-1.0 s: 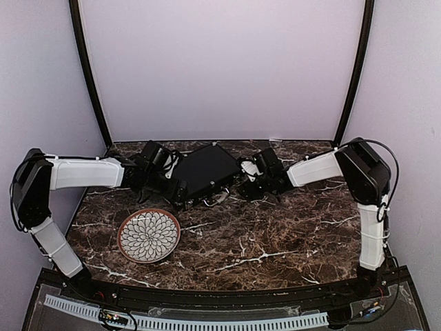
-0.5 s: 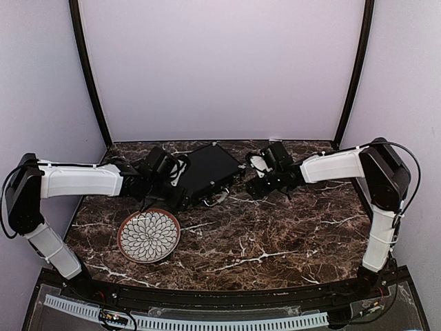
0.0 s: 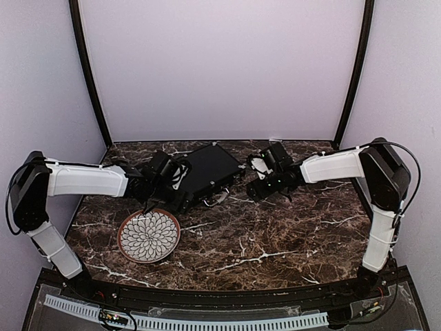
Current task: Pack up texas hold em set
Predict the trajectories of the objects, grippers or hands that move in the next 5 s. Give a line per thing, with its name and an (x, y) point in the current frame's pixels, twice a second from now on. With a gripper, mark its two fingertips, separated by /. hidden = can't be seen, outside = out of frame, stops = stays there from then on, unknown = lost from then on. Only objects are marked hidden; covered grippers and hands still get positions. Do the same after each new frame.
robot's left gripper: (171, 192)/(192, 203) (169, 184)/(191, 194) (172, 191)/(192, 200) (172, 190)/(195, 204) (172, 190)/(193, 207) stops
robot's right gripper: (248, 194)/(266, 183) (247, 194)/(265, 184) (247, 194)/(265, 184) (247, 199)/(264, 190) (247, 201)/(264, 191) stops

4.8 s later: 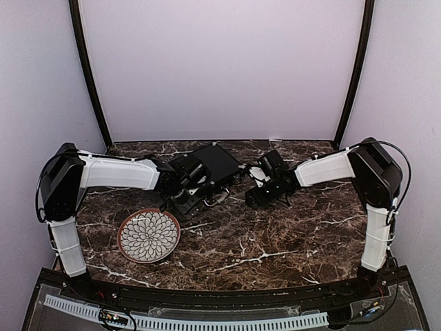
robot's left gripper: (176, 191)/(195, 211) (175, 189)/(193, 209) (173, 191)/(190, 208) (172, 191)/(191, 211) (173, 185)/(195, 203) (170, 184)/(192, 199) (168, 182)/(191, 197) (168, 183)/(190, 198) (148, 171)/(174, 181) (112, 160)/(141, 161) (104, 155)/(132, 153)
robot's right gripper: (246, 203)/(264, 193) (246, 203)/(263, 193) (246, 203)/(263, 193) (246, 203)/(264, 193) (241, 179)/(258, 170) (241, 186)/(255, 175) (239, 185)/(252, 176) (239, 185)/(252, 176) (250, 173)/(271, 164) (277, 157)/(302, 153) (292, 155)/(317, 153)

